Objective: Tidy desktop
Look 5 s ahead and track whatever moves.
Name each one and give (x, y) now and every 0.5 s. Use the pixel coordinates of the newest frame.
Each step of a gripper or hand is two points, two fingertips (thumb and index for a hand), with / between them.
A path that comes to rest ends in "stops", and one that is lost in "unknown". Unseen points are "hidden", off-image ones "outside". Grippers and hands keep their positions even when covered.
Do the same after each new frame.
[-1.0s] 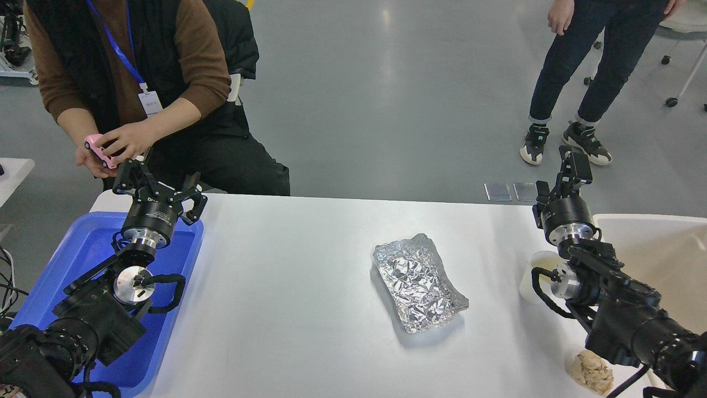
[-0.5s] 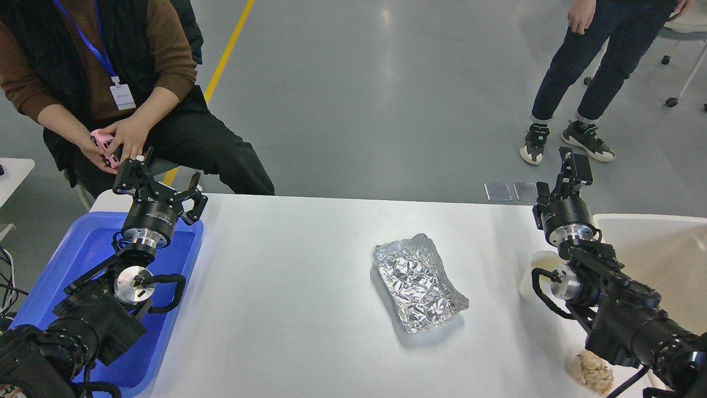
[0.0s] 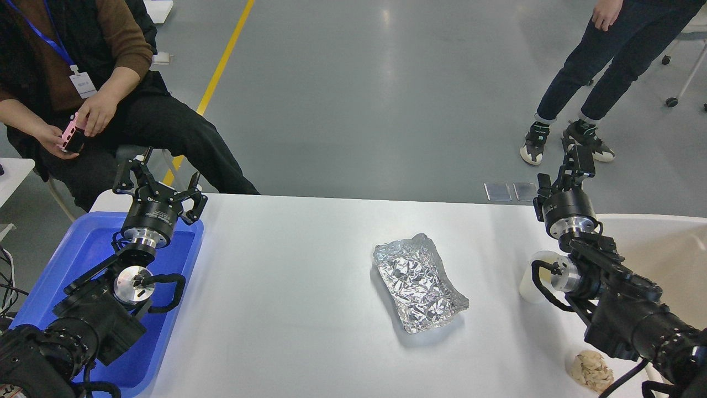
white paper cup: (546, 276) (546, 276) (546, 276) (546, 276) (546, 276) (546, 276) (545, 276) (545, 275) (549, 269) (552, 259) (543, 189)
seated person's left hand (image left): (65, 139)/(77, 154) (8, 114)/(12, 125) outside outside outside outside outside outside outside outside outside
seated person's right hand (image right): (80, 113)/(78, 127) (83, 133)/(90, 151) (100, 144)/(108, 162) (117, 154)/(126, 173) (124, 158)/(133, 177) stops
standing person's left hand (image left): (613, 23)/(605, 30) (646, 29)/(637, 37) (658, 45)/(649, 54) (670, 62)/(661, 70) (703, 74)/(695, 82) outside outside outside outside outside outside
robot's right gripper: (573, 137)/(552, 169) (582, 123)/(553, 155) (579, 128)/(559, 163) (576, 147)/(597, 174) (581, 192)/(618, 202) (546, 234)/(582, 239) (547, 254)/(581, 258) (549, 260)/(579, 265) (557, 265)/(557, 265) (560, 254)/(560, 254) (547, 183)/(547, 183)

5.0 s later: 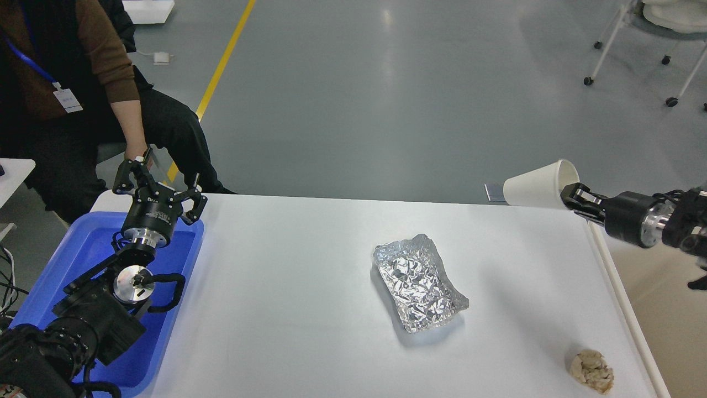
white paper cup: (542, 186) (599, 74) (703, 80) hidden hidden (698, 296) hidden hidden hidden hidden hidden
standing person's left hand (image left): outside outside outside outside (672, 73)/(661, 81) (641, 55)/(631, 64) (597, 31)/(588, 40) (589, 18)/(581, 29) outside outside outside
robot's right gripper: (546, 176)/(546, 176) (595, 76)/(595, 76) outside outside outside outside outside (693, 198)/(699, 241) outside/(680, 114) (659, 12)/(616, 58) (592, 98)/(555, 133)

